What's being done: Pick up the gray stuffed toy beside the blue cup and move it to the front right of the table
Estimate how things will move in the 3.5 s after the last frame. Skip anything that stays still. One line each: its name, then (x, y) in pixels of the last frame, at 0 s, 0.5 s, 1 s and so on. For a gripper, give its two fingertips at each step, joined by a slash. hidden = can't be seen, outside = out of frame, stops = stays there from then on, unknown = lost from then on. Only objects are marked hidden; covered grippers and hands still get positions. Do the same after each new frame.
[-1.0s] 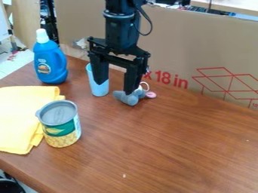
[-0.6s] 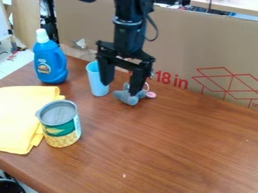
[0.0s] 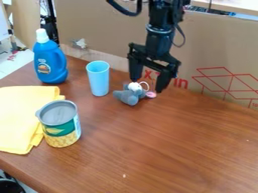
gray stuffed toy: (132, 94) (132, 94) (131, 93) (138, 89) (157, 92) (176, 118) (181, 150) (186, 176)
black robot gripper: (134, 81)/(159, 92) (128, 85)/(151, 96) (118, 91)/(139, 102) (126, 92)/(145, 100) (144, 96)/(160, 104) (161, 121)/(177, 133) (164, 151)/(181, 166) (167, 175)/(185, 191)

